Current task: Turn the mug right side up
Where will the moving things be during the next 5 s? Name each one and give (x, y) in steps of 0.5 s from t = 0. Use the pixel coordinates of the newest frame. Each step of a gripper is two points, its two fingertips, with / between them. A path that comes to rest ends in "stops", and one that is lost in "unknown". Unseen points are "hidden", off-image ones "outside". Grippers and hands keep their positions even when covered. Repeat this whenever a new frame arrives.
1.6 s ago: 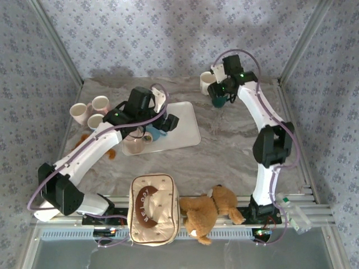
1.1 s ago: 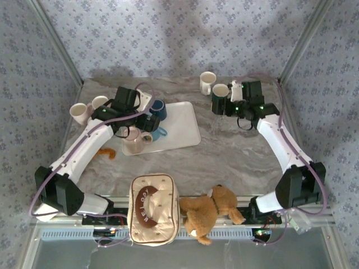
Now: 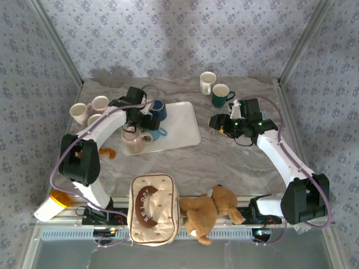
light blue flowered mug: (153, 132) (153, 132) (154, 132) (155, 132) (157, 133) (159, 133) (160, 122) (159, 116) (158, 110) (159, 110) (161, 109)
robot's left gripper: (142, 124)/(156, 126) (140, 124)/(154, 126) (143, 123)/(156, 125) (145, 125)/(158, 127) (150, 124)/(160, 126) (151, 126)/(160, 127) (151, 114)/(160, 113) (146, 111)/(153, 109) (143, 109)/(149, 104) (145, 110)/(149, 103) (149, 112)/(152, 103)
robot's right gripper: (209, 124)/(218, 129) (209, 124)/(217, 129) (210, 118)/(218, 125) (213, 121)/(221, 127) (215, 123)/(223, 129) (216, 122)/(224, 128) (216, 119)/(223, 125) (215, 117)/(221, 122) (211, 114)/(216, 119) (202, 111)/(206, 114) (177, 118)/(181, 116)

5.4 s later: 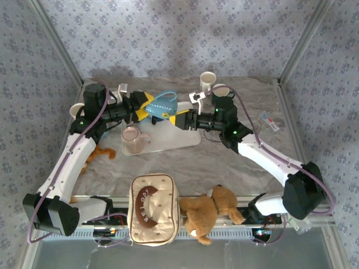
light blue flowered mug: (162, 108) (162, 106) (163, 103) (181, 104) (199, 105) (218, 105) (216, 109) (215, 112) (214, 114) stops
robot's left gripper: (150, 109)/(152, 100) (151, 109)/(152, 99) (150, 110)/(153, 93) (140, 110)/(150, 101) (133, 118)/(147, 111) (130, 123)/(146, 117) (128, 128)/(145, 122) (127, 130)/(145, 125) (128, 131)/(146, 125) (128, 132)/(145, 125) (118, 134)/(139, 131)
robot's right gripper: (170, 118)/(174, 116) (166, 113)/(168, 111) (166, 110)/(167, 109) (180, 109)/(181, 108) (209, 111)/(210, 111) (213, 110)/(214, 110) (212, 111)/(213, 111) (209, 116)/(210, 115) (208, 115)/(212, 114) (206, 114)/(213, 111) (210, 106)/(222, 103)

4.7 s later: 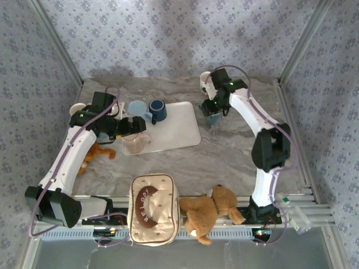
glossy pink mug: (134, 140) (134, 140) (134, 140) (134, 140) (134, 140) (137, 139) (141, 138) (145, 136) (154, 123) (160, 112) (163, 109)
robot's left gripper: (126, 134)/(144, 128) (115, 136)/(136, 133) (118, 135)/(139, 133) (120, 137)/(140, 136) (122, 137)/(141, 135) (123, 136)/(140, 135) (126, 137)/(141, 135) (132, 132)/(146, 129) (138, 123)/(150, 116) (146, 115)/(153, 103) (150, 112)/(154, 98)
robot's right gripper: (206, 112)/(215, 109) (213, 108)/(226, 107) (216, 118)/(229, 119) (211, 118)/(222, 122) (210, 118)/(221, 122) (212, 118)/(222, 123) (212, 117)/(222, 122) (212, 118)/(221, 124) (211, 117)/(219, 123) (206, 115)/(213, 119) (190, 116)/(194, 118)

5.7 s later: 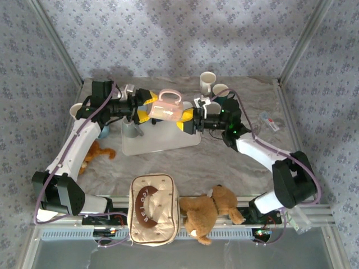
glossy pink mug: (166, 109) (166, 107) (165, 107) (169, 109) (176, 114) (198, 118) (222, 120) (236, 119) (237, 114) (236, 113) (234, 111)
robot's left gripper: (152, 113)/(156, 100) (152, 112)/(155, 99) (151, 111)/(155, 97) (148, 112)/(153, 96) (136, 112)/(146, 101) (132, 116)/(144, 107) (138, 120)/(153, 121) (138, 119)/(154, 123) (135, 123)/(152, 128) stops
robot's right gripper: (177, 123)/(178, 116) (172, 118)/(172, 113) (171, 116)/(171, 114) (172, 116)/(172, 115) (180, 121)/(181, 121) (198, 125)/(199, 125) (221, 118)/(223, 119) (234, 118)/(236, 118) (232, 113)/(233, 113) (231, 111)/(232, 111) (228, 109)/(233, 110)

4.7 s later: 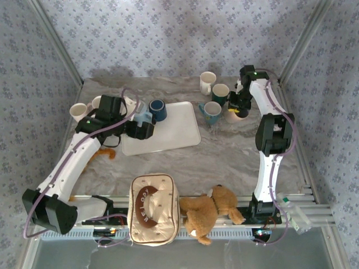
robot's left gripper: (135, 123)/(152, 129) (135, 123)/(152, 129) (133, 123)/(151, 129) (128, 121)/(147, 127) (129, 122)/(148, 128) (133, 120)/(152, 124) (145, 108)/(160, 117) (150, 98)/(165, 108) (150, 101)/(165, 110) (151, 104)/(164, 113) (153, 107)/(166, 113)
robot's right gripper: (231, 110)/(232, 111) (227, 107)/(233, 109) (229, 101)/(237, 103) (231, 99)/(241, 101) (232, 102)/(242, 104) (228, 109)/(236, 113) (225, 113)/(233, 118) (224, 114)/(231, 119) (223, 115)/(230, 121) (223, 115)/(230, 121) (226, 116)/(233, 122)

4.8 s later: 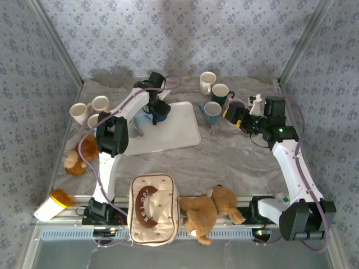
dark blue mug: (158, 111) (166, 113) (175, 107) (182, 110) (183, 110) (185, 110) (184, 111) (184, 110) (184, 112) (191, 118) (206, 130)
robot's left gripper: (152, 105)/(165, 112) (157, 105)/(170, 109) (165, 104)/(177, 101) (174, 111)/(183, 102) (176, 112)/(185, 102) (176, 112)/(185, 102) (177, 112)/(186, 102) (177, 110)/(186, 100) (174, 112)/(185, 102) (162, 108)/(175, 101) (158, 107)/(173, 105)
robot's right gripper: (224, 114)/(231, 120) (228, 122)/(235, 128) (224, 124)/(229, 130) (212, 123)/(215, 126) (198, 119)/(201, 122) (193, 114)/(195, 116) (189, 112)/(190, 112) (188, 111)/(189, 111) (187, 112)/(187, 112) (191, 120)/(191, 120) (207, 129)/(207, 130)

